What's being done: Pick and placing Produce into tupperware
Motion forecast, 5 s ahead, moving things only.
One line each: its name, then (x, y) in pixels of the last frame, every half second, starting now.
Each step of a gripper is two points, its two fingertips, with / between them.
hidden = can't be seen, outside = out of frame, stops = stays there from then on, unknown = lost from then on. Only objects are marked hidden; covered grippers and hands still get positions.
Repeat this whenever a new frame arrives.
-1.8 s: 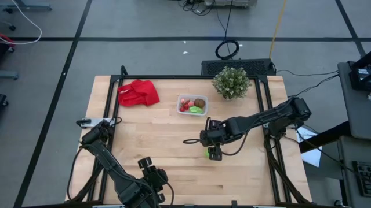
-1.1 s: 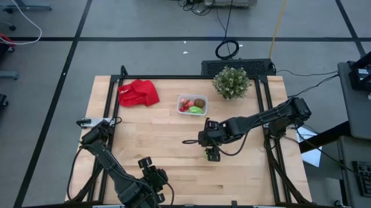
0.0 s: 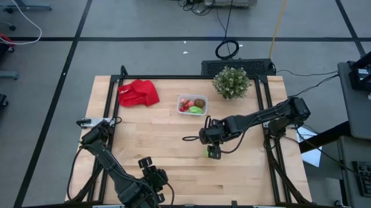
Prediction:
robot's left gripper: (160, 170)/(162, 177) (160, 170)/(162, 177) (160, 170)/(162, 177) (160, 170)/(162, 177) (161, 169)/(163, 176) (162, 167)/(165, 174) (162, 167)/(165, 174) (169, 161)/(171, 168) (177, 156)/(178, 162) (170, 176)/(171, 183) (180, 166)/(180, 174)
robot's right gripper: (209, 149)/(210, 138) (211, 153)/(212, 143) (210, 152)/(212, 143) (210, 153)/(211, 143) (210, 154)/(212, 144) (212, 154)/(214, 145) (210, 153)/(212, 144) (212, 153)/(214, 144) (217, 152)/(218, 143) (212, 135)/(214, 127) (209, 114)/(212, 106)

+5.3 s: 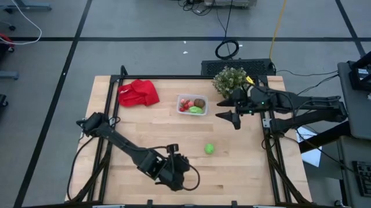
robot's left gripper: (186, 162)/(187, 169) (190, 160)/(191, 168) (195, 149)/(197, 164) (202, 140)/(205, 155) (207, 142)/(210, 157) (208, 140)/(212, 153) (209, 141)/(213, 154) (207, 140)/(212, 152) (207, 140)/(212, 153) (209, 144)/(211, 151) (209, 144)/(212, 152)
robot's right gripper: (215, 114)/(217, 105) (213, 118)/(214, 108) (213, 118)/(214, 108) (212, 110)/(211, 100) (220, 101)/(219, 90) stops

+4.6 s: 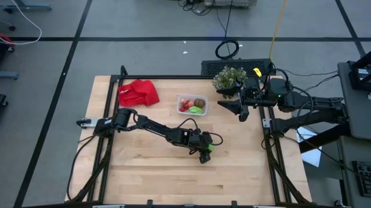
round green toy vegetable: (209, 148) (211, 147) hidden hidden hidden hidden hidden hidden (192, 99) stops
robot's left gripper: (209, 145)/(211, 152) (211, 144)/(213, 152) (206, 140)/(208, 149) (193, 126)/(195, 134) (192, 110)/(194, 119) (190, 98)/(194, 106) (189, 100)/(192, 107) (190, 98)/(194, 105) stops

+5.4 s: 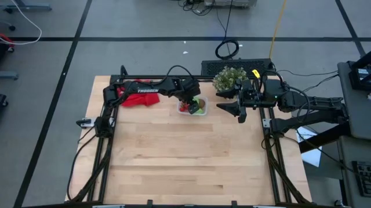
robot's left gripper: (194, 99)/(197, 106) (192, 100)/(196, 106) (190, 99)/(194, 105) (190, 99)/(193, 106) (189, 98)/(194, 106) (185, 94)/(191, 102) (175, 120)/(178, 131) (159, 143)/(162, 156) (139, 108)/(147, 120) (131, 103)/(137, 112) (136, 110)/(141, 118)
robot's right gripper: (216, 104)/(216, 94) (217, 104)/(216, 94) (217, 104)/(216, 94) (217, 105)/(216, 96) (217, 105)/(216, 96) (217, 105)/(216, 96) (217, 114)/(217, 107) (228, 134)/(223, 124) (247, 116)/(243, 104) (261, 111)/(258, 99) (260, 119)/(256, 108)

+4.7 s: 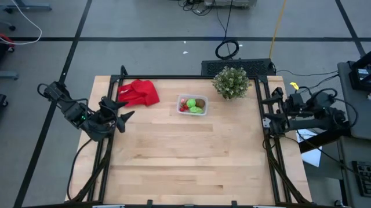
robot's left gripper: (130, 103)/(136, 112) (139, 111)/(143, 120) (140, 103)/(145, 111) (145, 107)/(150, 115) stops
robot's right gripper: (262, 114)/(259, 103) (257, 123)/(252, 112) (255, 122)/(251, 111) (244, 124)/(241, 113) (236, 128)/(233, 118) (236, 131)/(233, 121) stops

